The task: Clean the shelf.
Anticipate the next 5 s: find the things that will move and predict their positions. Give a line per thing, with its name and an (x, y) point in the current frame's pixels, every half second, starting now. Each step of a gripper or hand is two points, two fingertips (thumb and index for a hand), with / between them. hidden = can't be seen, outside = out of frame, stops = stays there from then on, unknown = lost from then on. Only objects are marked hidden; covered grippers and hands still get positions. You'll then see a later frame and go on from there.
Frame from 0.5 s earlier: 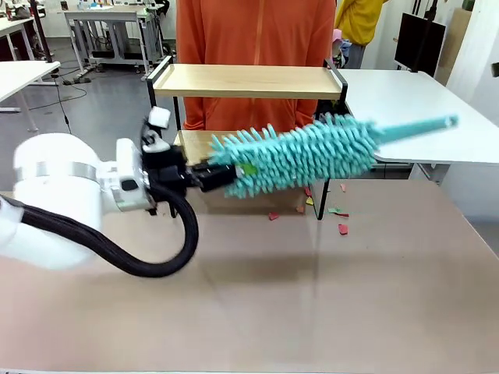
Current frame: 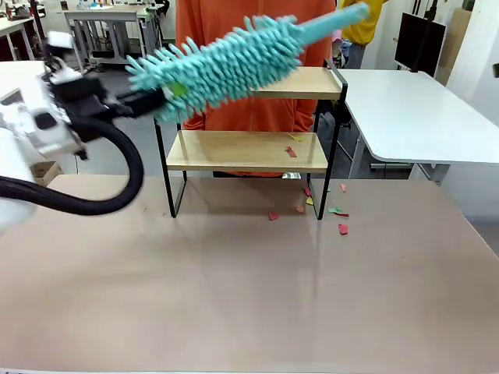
teal microfiber duster: (232, 63) (175, 68) (117, 73) (70, 80) (66, 92) (63, 101) (64, 101) (64, 102) (66, 104) (67, 106) (71, 107)
human hand: outside outside outside outside outside outside outside (88, 83)/(104, 112) (94, 80)/(109, 105) (99, 78)/(114, 98) (104, 77)/(119, 95)
robot's left gripper: (184, 82)/(181, 81) (93, 32)/(90, 33) (46, 57)/(40, 57) (55, 98)/(48, 98) (49, 111)/(42, 111) (47, 114)/(40, 114) (48, 114)/(41, 114) (48, 114)/(41, 114) (53, 115)/(35, 114) (52, 100)/(17, 103) outside

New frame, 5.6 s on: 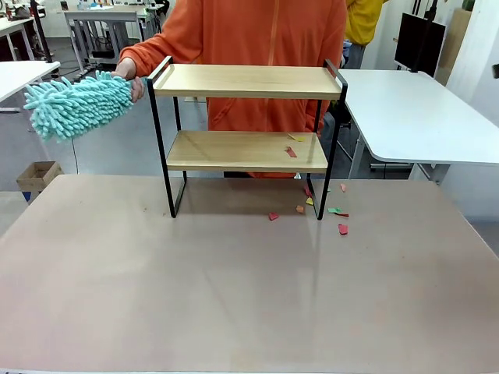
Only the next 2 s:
teal microfiber duster: (81, 104) (89, 111) hidden hidden hidden
human hand: (114, 76)/(129, 95) (121, 85)/(135, 104) outside outside outside

